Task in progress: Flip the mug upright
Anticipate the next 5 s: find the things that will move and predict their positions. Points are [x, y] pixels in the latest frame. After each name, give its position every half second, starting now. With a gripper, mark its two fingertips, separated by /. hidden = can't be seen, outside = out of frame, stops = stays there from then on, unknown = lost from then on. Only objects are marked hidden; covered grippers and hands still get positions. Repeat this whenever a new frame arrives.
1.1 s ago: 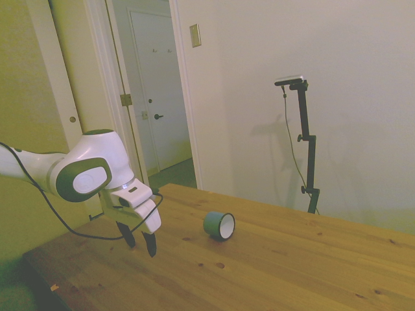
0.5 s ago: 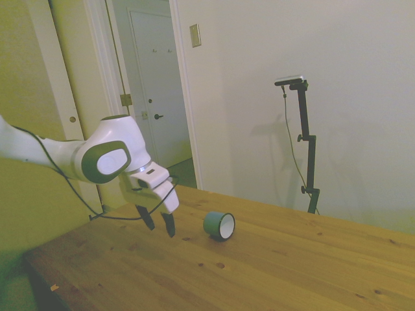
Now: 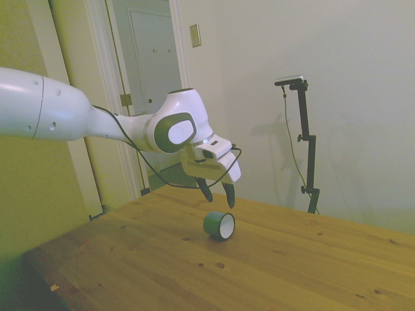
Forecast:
green enamel mug: [219, 226] [219, 226] [219, 226] [219, 226] [219, 226] [219, 226] [219, 225] [214, 223] [216, 221] [212, 224] [208, 227]
gripper: [228, 206]/[209, 200] [239, 209]/[218, 200] [243, 215]/[222, 204] [236, 224]/[216, 210] [219, 221]/[202, 205] [216, 222]/[201, 204] [215, 220]/[202, 204] [211, 217]/[204, 208] [210, 214]/[207, 210] [209, 206]/[209, 206] [207, 209]/[207, 209]

